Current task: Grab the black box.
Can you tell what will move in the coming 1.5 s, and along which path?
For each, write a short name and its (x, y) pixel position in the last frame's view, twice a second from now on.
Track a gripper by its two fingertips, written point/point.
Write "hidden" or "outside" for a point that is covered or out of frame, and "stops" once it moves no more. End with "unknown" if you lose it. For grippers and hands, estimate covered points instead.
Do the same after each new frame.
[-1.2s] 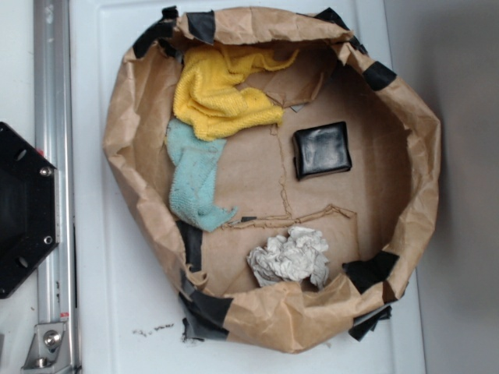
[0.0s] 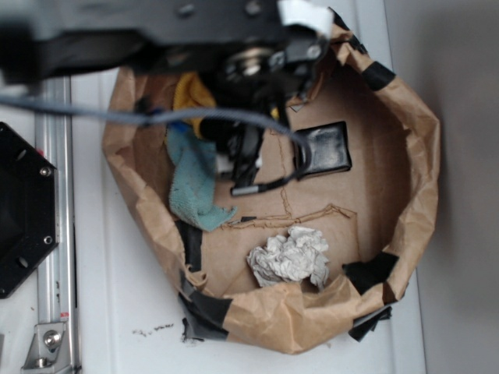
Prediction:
robot's right gripper: (218, 70)/(235, 146) (286, 102)/(297, 166) (282, 114)/(298, 180) (298, 124)/(308, 188)

